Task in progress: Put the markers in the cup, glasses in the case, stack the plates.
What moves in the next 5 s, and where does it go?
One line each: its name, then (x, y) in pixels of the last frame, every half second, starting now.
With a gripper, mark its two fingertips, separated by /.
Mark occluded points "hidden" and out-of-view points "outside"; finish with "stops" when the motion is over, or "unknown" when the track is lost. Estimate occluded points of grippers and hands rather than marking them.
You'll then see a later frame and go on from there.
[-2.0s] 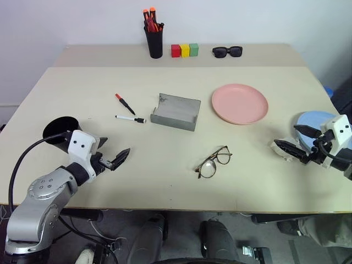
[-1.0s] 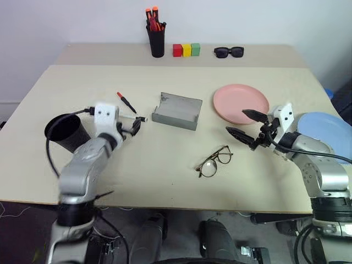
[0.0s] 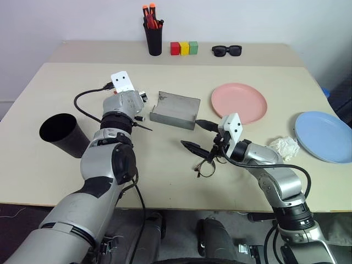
black marker with red cap: (124, 102) hidden hidden (21, 56) (23, 91) (61, 128) (71, 135) (69, 137) (74, 134) stops
white marker with black cap: (130, 117) (130, 117) (128, 118) (127, 118) (127, 118) (127, 118) (125, 118) (123, 119) hidden hidden (61, 45)
crumpled white tissue: (285, 148) (285, 148) (282, 147) (281, 146) (281, 146) (281, 146) (280, 145) (278, 145) (282, 147) stops
left gripper: (119, 103)/(137, 104) (128, 110)/(132, 111) (78, 81)/(82, 81) (34, 82)/(39, 81) (36, 111)/(41, 110) (31, 120)/(52, 113) (58, 116)/(83, 109) (101, 112)/(124, 106) (129, 117)/(145, 113) (134, 119)/(137, 118) (67, 59)/(70, 58)
right gripper: (194, 121)/(180, 141) (194, 121)/(179, 141) (196, 112)/(181, 132) (195, 105)/(180, 124) (191, 102)/(177, 121) (190, 103)/(176, 122) (193, 102)/(178, 120) (197, 102)/(182, 119) (198, 106)/(184, 125) stops

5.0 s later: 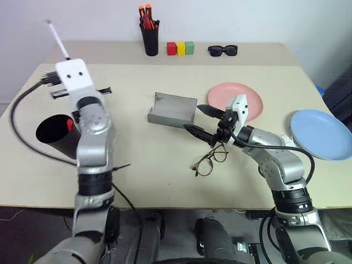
white marker with black cap: (61, 45) (50, 66) (40, 88) (66, 114) hidden hidden hidden hidden hidden hidden hidden
grey glasses case: (173, 111) (173, 110) (174, 110) (175, 110) (175, 110) (171, 111) (170, 111) (168, 116) (175, 135) stops
left gripper: (67, 59)/(70, 58) (56, 83)/(63, 81) (45, 107)/(55, 103) (34, 118)/(57, 109) (58, 97)/(83, 93) (152, 112)/(167, 119) (158, 116)/(168, 131) (163, 128)/(166, 131) (166, 146)/(168, 151) (167, 140)/(170, 151) (157, 153)/(162, 164)
right gripper: (197, 106)/(183, 125) (192, 106)/(179, 125) (187, 105)/(176, 125) (184, 105)/(173, 125) (185, 105)/(174, 125) (193, 108)/(181, 128) (210, 119)/(199, 142) (218, 123)/(207, 146) (215, 127)/(206, 149) (214, 125)/(209, 151) (207, 134)/(208, 161)

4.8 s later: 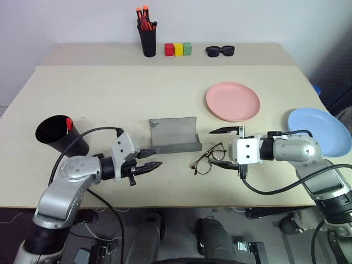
tortoiseshell eyeglasses: (208, 160) (208, 157) (208, 155) (208, 154) (208, 153) (207, 153) (173, 126) (173, 131) (173, 137) (173, 141) (178, 141)
left gripper: (158, 151)/(163, 163) (155, 155)/(161, 166) (153, 155)/(161, 165) (154, 154)/(162, 164) (155, 153)/(162, 163) (153, 152)/(161, 162) (133, 151)/(142, 158) (131, 151)/(140, 158) (129, 150)/(138, 158) (128, 149)/(137, 157) (140, 119)/(142, 120)
right gripper: (208, 133)/(208, 161) (205, 137)/(209, 161) (207, 143)/(210, 155) (207, 143)/(211, 153) (205, 144)/(208, 152) (206, 147)/(207, 150) (175, 116)/(177, 119) (177, 123)/(178, 127) (178, 130)/(179, 135) (179, 134)/(179, 142) (184, 117)/(183, 140)

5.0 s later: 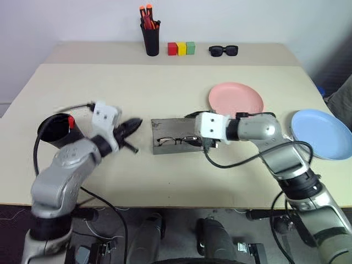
black marker with red cap: (73, 133) (71, 133) (69, 135) (65, 137) (66, 136) (73, 134) (71, 136) stops
grey glasses case: (177, 136) (176, 136) (175, 140) (173, 143) stops
pink plate: (236, 102) (235, 102) (232, 101) (229, 101) (233, 96) (298, 91) (322, 122) (318, 128) stops
crumpled white tissue: (281, 146) (280, 145) (277, 144) (275, 143) (275, 143) (281, 145) (278, 143) (277, 142) (277, 142) (310, 114) (311, 123)
left gripper: (140, 119)/(142, 120) (159, 113)/(161, 115) (166, 123)/(168, 125) (170, 130)/(173, 133) (169, 140)/(171, 142) (175, 143)/(177, 146) (186, 153)/(188, 156) (185, 160)/(188, 162) (183, 155)/(185, 157) (184, 153)/(186, 156) (150, 134)/(153, 135)
right gripper: (184, 117)/(183, 140) (209, 119)/(200, 139) (226, 111)/(214, 129) (230, 106)/(219, 124) (230, 109)/(226, 119) (289, 109)/(286, 114) (314, 133)/(312, 138) (322, 125)/(302, 146) (285, 137)/(273, 147) (312, 113)/(306, 116) (278, 109)/(265, 119)

